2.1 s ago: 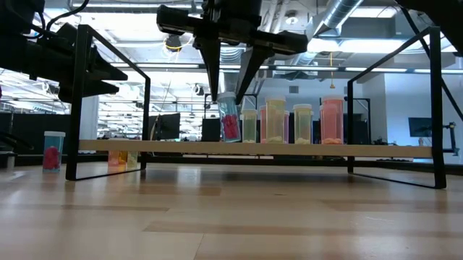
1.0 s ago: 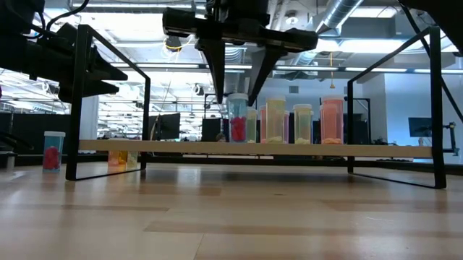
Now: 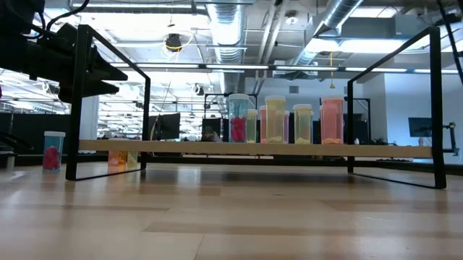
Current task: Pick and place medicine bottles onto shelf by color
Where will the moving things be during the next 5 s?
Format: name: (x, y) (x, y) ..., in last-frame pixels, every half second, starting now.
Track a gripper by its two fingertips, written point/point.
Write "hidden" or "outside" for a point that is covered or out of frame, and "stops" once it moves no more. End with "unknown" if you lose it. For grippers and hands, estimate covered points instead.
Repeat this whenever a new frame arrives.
robot's left gripper: (119, 90)/(127, 79) (119, 90)/(127, 80) (119, 90)/(127, 79) (119, 90)/(127, 80) (119, 90)/(127, 79) (119, 90)/(127, 79) (119, 90)/(127, 79) (119, 90)/(127, 79) (119, 90)/(127, 79) (117, 89)/(126, 81) (98, 94)/(113, 80)
robot's right gripper: outside/(277, 10) outside outside/(289, 18) (314, 16)/(316, 39) (338, 37)/(339, 57) (342, 58)/(344, 76) (341, 70)/(344, 90) (341, 70)/(344, 90) (341, 70)/(344, 90) (341, 70)/(344, 90) (341, 78)/(344, 97)

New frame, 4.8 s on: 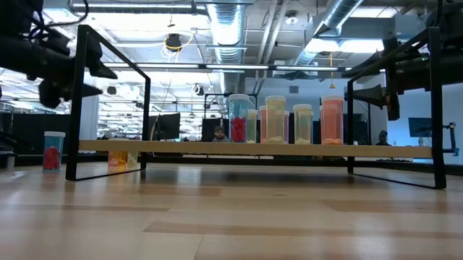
robot's left gripper: (104, 90)/(118, 77) (92, 96)/(108, 83) (100, 77)/(114, 64) (119, 67)/(135, 54) (118, 100)/(142, 92) (108, 111)/(136, 110) (123, 116)/(148, 116) (126, 128)/(150, 128) (125, 128)/(147, 128) (128, 135)/(151, 136) (125, 135)/(147, 137)
robot's right gripper: (341, 74)/(344, 93) (341, 86)/(346, 105) (342, 98)/(349, 115) (344, 104)/(351, 121) stops

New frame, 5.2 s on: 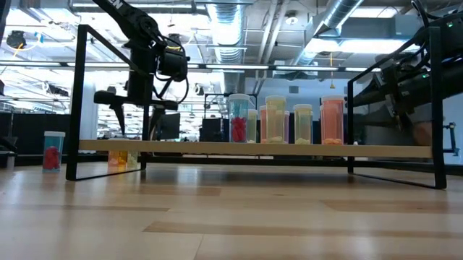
small yellow pill bottle: (132, 154) (132, 154) (132, 154) (132, 154) (132, 154) (133, 154) (138, 151) (157, 139) (184, 119) (212, 104) (216, 100)
robot's left gripper: (125, 135)/(148, 137) (125, 136)/(147, 138) (125, 139)/(147, 141) (123, 145)/(145, 147) (122, 148)/(144, 151) (125, 148)/(140, 150) (131, 149)/(141, 150) (152, 134)/(161, 134) (183, 114)/(191, 113) (209, 101)/(218, 98) (212, 98)/(221, 96)

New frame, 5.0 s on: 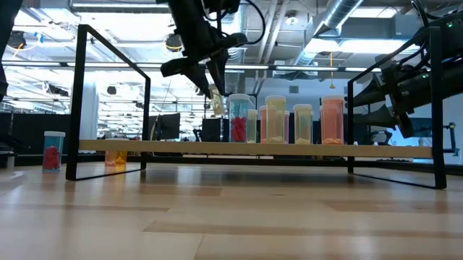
small yellow pill bottle: (216, 100) (216, 110) (216, 120) (217, 124) stops
robot's left gripper: (212, 98)/(222, 95) (214, 105)/(223, 102) (214, 119)/(223, 118) (215, 119)/(224, 117) (217, 121)/(225, 120) (217, 117)/(230, 115) (212, 82)/(225, 82) (163, 98)/(178, 100) (133, 103)/(149, 109) (98, 127)/(118, 129) (101, 141)/(121, 142)

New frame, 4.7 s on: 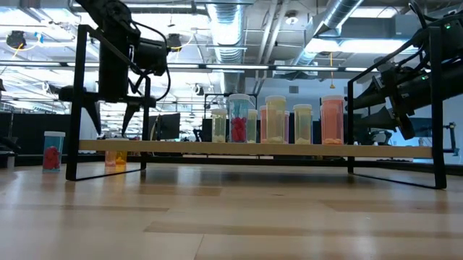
small pink pill bottle: (111, 153) (111, 153) (111, 153) (111, 153) (111, 153) (111, 153) (111, 153) (112, 153) (111, 152) (114, 148) (130, 133)
robot's left gripper: (102, 134)/(122, 135) (101, 145)/(121, 146) (98, 154)/(119, 155) (103, 162)/(124, 163) (107, 151)/(126, 153) (103, 150)/(122, 154) (107, 151)/(119, 153) (114, 144)/(126, 145) (108, 143)/(120, 146) (108, 145)/(117, 147) (128, 125)/(135, 127)

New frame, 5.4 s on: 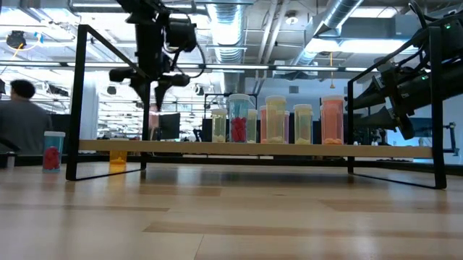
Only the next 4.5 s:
small pink pill bottle: (153, 116) (182, 109) (178, 101) (174, 93) (176, 104) (174, 105) (176, 110) (179, 116) (181, 121) (182, 121)
robot's left gripper: (149, 111)/(156, 111) (178, 104)/(186, 104) (185, 95)/(192, 94) (174, 86)/(181, 85) (177, 97)/(184, 97) (175, 96)/(183, 95) (184, 97)/(189, 98) (186, 101)/(188, 102) (188, 110)/(190, 111) (188, 113)/(191, 114)

